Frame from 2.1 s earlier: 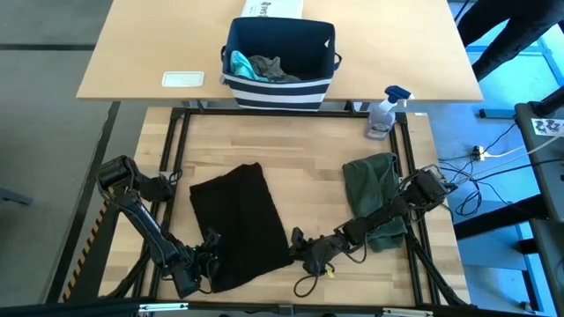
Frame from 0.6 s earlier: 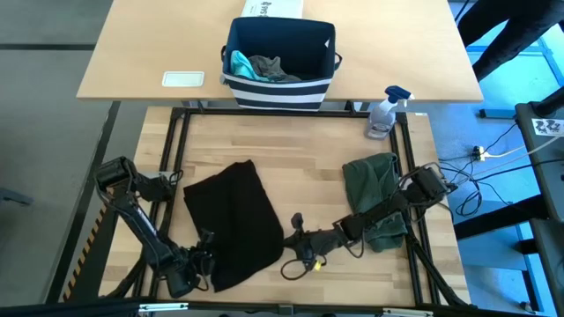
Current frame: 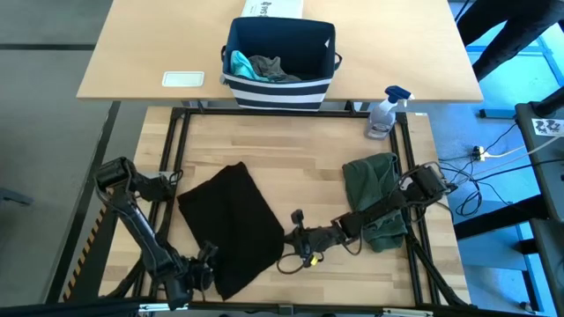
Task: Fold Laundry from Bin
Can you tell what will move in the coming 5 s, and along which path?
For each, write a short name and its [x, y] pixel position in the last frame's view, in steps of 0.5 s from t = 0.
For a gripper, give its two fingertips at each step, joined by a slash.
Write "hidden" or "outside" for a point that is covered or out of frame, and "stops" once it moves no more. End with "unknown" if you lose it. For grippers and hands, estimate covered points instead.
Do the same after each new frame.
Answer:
robot's left gripper: [217, 267]/[210, 277] [218, 275]/[211, 284] [223, 276]/[215, 283] [230, 277]/[223, 282] [232, 279]/[231, 279] [221, 277]/[221, 278] [220, 273]/[220, 273] stops
robot's right gripper: [280, 239]/[280, 239] [279, 237]/[279, 237] [277, 230]/[277, 230] [277, 231]/[277, 231] [280, 232]/[280, 232] [290, 245]/[289, 242] [294, 253]/[287, 241] [293, 261]/[286, 252] [283, 258]/[283, 257] [290, 260]/[282, 251] [299, 255]/[290, 247]

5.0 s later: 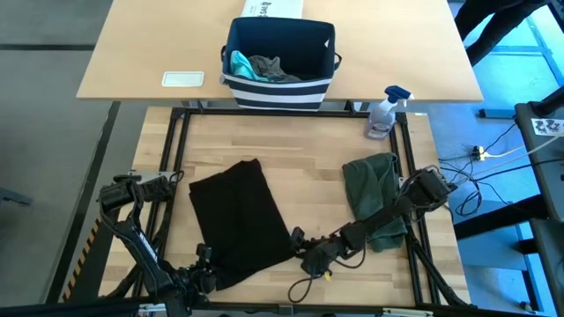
black shorts: [240, 224] [240, 224] [240, 224] [240, 223] [239, 222] [238, 225] [235, 221] [231, 210] [232, 211] [246, 225] [254, 232]
robot's left gripper: [220, 269]/[220, 270] [220, 268]/[220, 269] [219, 268]/[219, 268] [219, 267]/[219, 268] [219, 267]/[219, 267] [222, 271]/[222, 271] [217, 264]/[217, 265] [210, 247]/[210, 247] [210, 245]/[210, 245] [212, 258]/[212, 258] [224, 265]/[224, 265]
robot's right gripper: [299, 255]/[290, 247] [296, 251]/[286, 245] [290, 249]/[282, 245] [290, 250]/[285, 248] [285, 254]/[282, 252] [280, 253]/[280, 253] [273, 238]/[273, 238] [266, 217]/[266, 217] [270, 222]/[270, 221] [288, 269]/[288, 269] [286, 267]/[286, 267]

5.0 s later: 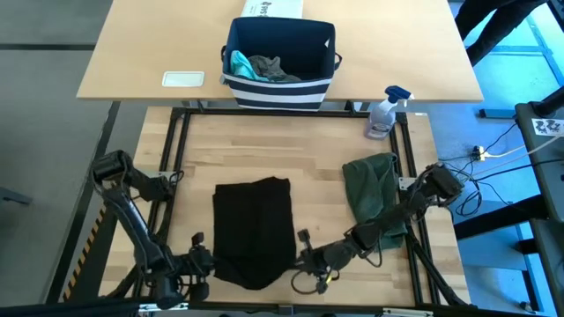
black shorts: [254, 232] [249, 222] [249, 208] [248, 196] [248, 188] [245, 187] stops
robot's left gripper: [224, 265]/[224, 265] [218, 243]/[218, 243] [214, 228]/[214, 228] [213, 209]/[213, 209] [209, 192]/[209, 192] [208, 191]/[209, 191] [208, 188]/[210, 189] [207, 178]/[211, 180] [207, 165]/[211, 167] [233, 185]/[235, 190] [241, 206]/[241, 212]
robot's right gripper: [286, 267]/[286, 267] [278, 242]/[278, 242] [276, 213]/[276, 213] [282, 194]/[282, 194] [285, 166]/[285, 166] [277, 165]/[277, 165] [275, 167]/[275, 167] [274, 170]/[277, 163] [275, 167]/[279, 160] [277, 160]/[281, 153] [277, 162]/[281, 154]

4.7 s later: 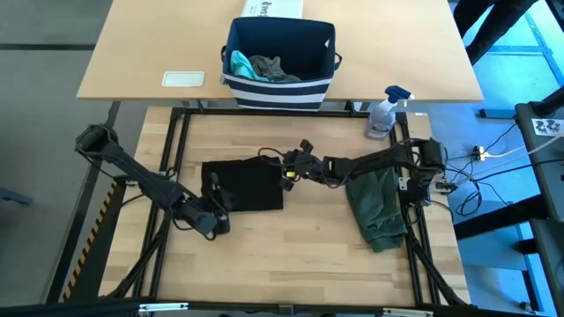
black shorts: [242, 185] [242, 185] [242, 185] [242, 183] [241, 178] [242, 176] [244, 177] [250, 178] [257, 181] [262, 184] [262, 185]
robot's left gripper: [238, 197]/[239, 202] [244, 198]/[244, 207] [249, 200]/[246, 215] [247, 196]/[246, 210] [245, 191]/[244, 204] [244, 190]/[244, 195] [245, 193]/[245, 195] [255, 194]/[255, 196] [263, 193]/[263, 195] [267, 194]/[267, 196] [262, 194]/[262, 204]
robot's right gripper: [277, 163]/[281, 156] [277, 160]/[281, 152] [277, 160]/[281, 152] [276, 157]/[279, 149] [278, 157]/[281, 149] [278, 157]/[281, 149] [281, 169]/[284, 160] [277, 211]/[276, 198] [276, 202]/[278, 182] [279, 192]/[280, 180] [278, 194]/[278, 192]

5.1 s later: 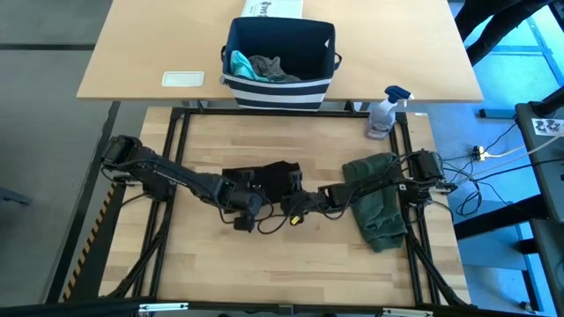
black shorts: [262, 186] [259, 188] [257, 189] [256, 189] [256, 189] [256, 189] [257, 187] [259, 182] [262, 180] [271, 174] [300, 164]
robot's left gripper: [260, 195]/[259, 208] [249, 202]/[250, 218] [235, 203]/[236, 219] [229, 210]/[229, 228] [250, 201]/[256, 221] [261, 198]/[268, 217] [247, 191]/[254, 208] [235, 185]/[242, 200] [236, 188]/[237, 190] [246, 172]/[246, 174] [280, 151]/[281, 153]
robot's right gripper: [278, 194]/[278, 193] [274, 192]/[274, 191] [276, 188]/[276, 187] [276, 188]/[276, 187] [276, 188]/[276, 187] [276, 188]/[276, 187] [276, 189]/[276, 188] [276, 191]/[276, 189] [281, 190]/[281, 190] [294, 185]/[294, 185] [325, 178]/[325, 177]

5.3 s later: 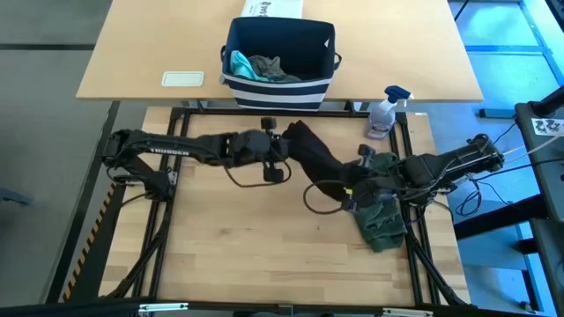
black shorts: [317, 158] [332, 157] [345, 164] [340, 184] [343, 194] [343, 204] [351, 201] [356, 203] [362, 206] stops
robot's left gripper: [293, 140]/[293, 143] [308, 141]/[308, 143] [327, 143]/[327, 146] [325, 154]/[324, 157] [328, 167]/[327, 169] [326, 174]/[326, 177] [335, 172]/[334, 174] [344, 155]/[342, 167] [340, 158]/[338, 172] [337, 177]/[333, 191] [329, 187]/[324, 198]
robot's right gripper: [338, 179]/[338, 178] [352, 177]/[352, 176] [365, 183]/[365, 182] [342, 213]/[342, 212] [346, 224]/[346, 224] [339, 233]/[339, 233] [359, 223]/[359, 223] [381, 220]/[382, 220] [391, 208]/[392, 208] [393, 207]/[401, 204] [386, 205]/[403, 198]

